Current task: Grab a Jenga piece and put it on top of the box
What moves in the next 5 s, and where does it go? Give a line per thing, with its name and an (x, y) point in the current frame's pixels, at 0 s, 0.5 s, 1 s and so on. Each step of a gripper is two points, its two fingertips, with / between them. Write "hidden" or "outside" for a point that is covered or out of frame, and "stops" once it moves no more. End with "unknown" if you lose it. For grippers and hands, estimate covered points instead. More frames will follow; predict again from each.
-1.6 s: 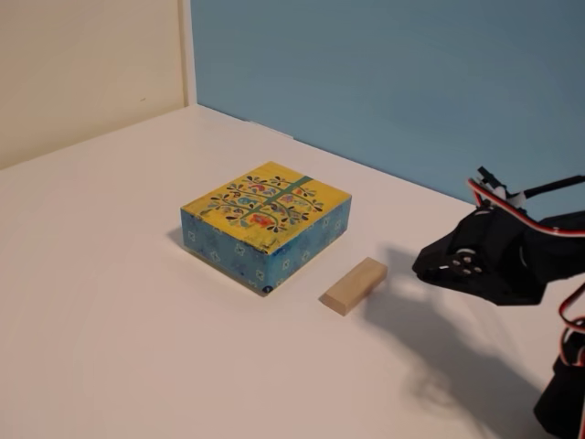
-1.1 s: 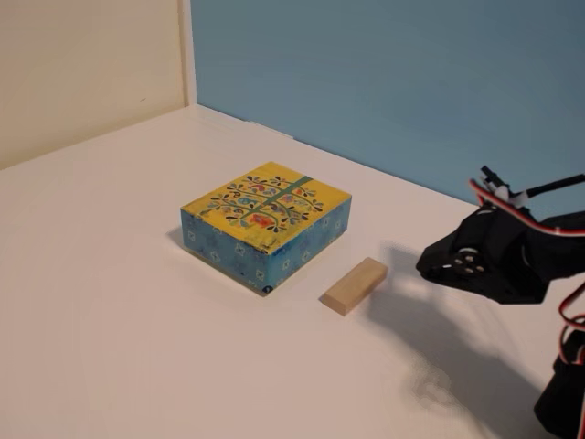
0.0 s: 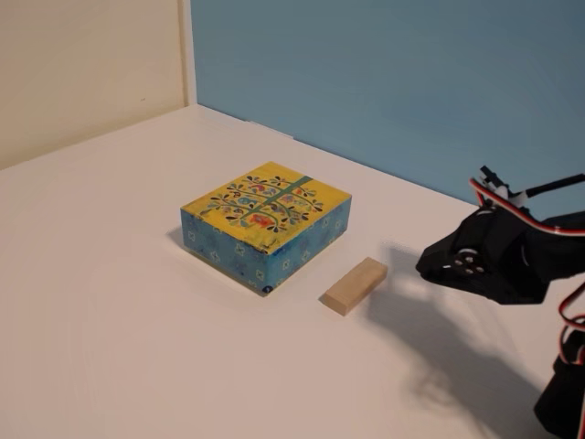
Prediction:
gripper: (423, 274)/(423, 274) (425, 274)/(425, 274) (424, 274)/(424, 274) (424, 279)/(424, 279) (421, 251)/(418, 247) (397, 251)/(382, 238) (388, 260)/(332, 228) (399, 269)/(343, 242) (398, 280)/(350, 259) (386, 295)/(337, 278) (378, 302)/(340, 290)

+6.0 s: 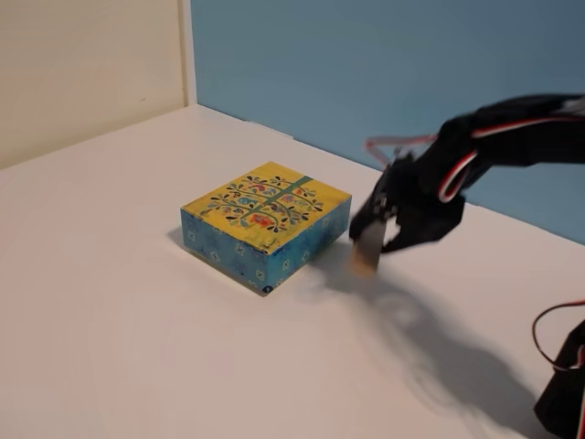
wooden Jenga block: (367, 248) (350, 172) (321, 139) (283, 169) (272, 194) (269, 204) stops
gripper: (374, 255)/(359, 246) (369, 163)/(355, 147) (319, 142)/(304, 127) (288, 176)/(273, 164) (284, 202)/(269, 192) (285, 205)/(253, 184) (309, 171)/(306, 168) (358, 175)/(358, 175) (383, 233)/(383, 233) (401, 258)/(401, 258) (416, 270)/(416, 270)

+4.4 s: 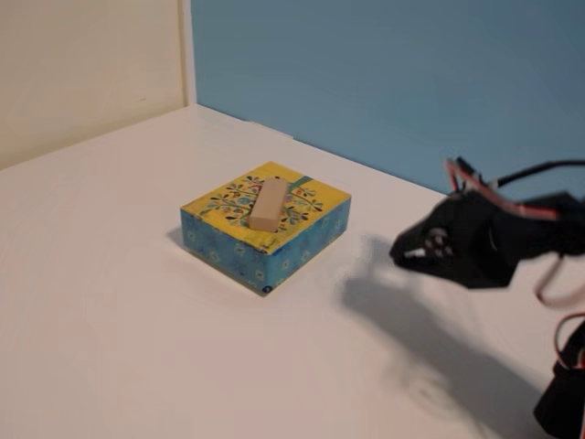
gripper: (395, 259)/(395, 259) (412, 271)/(412, 271) (419, 269)/(419, 269) stops

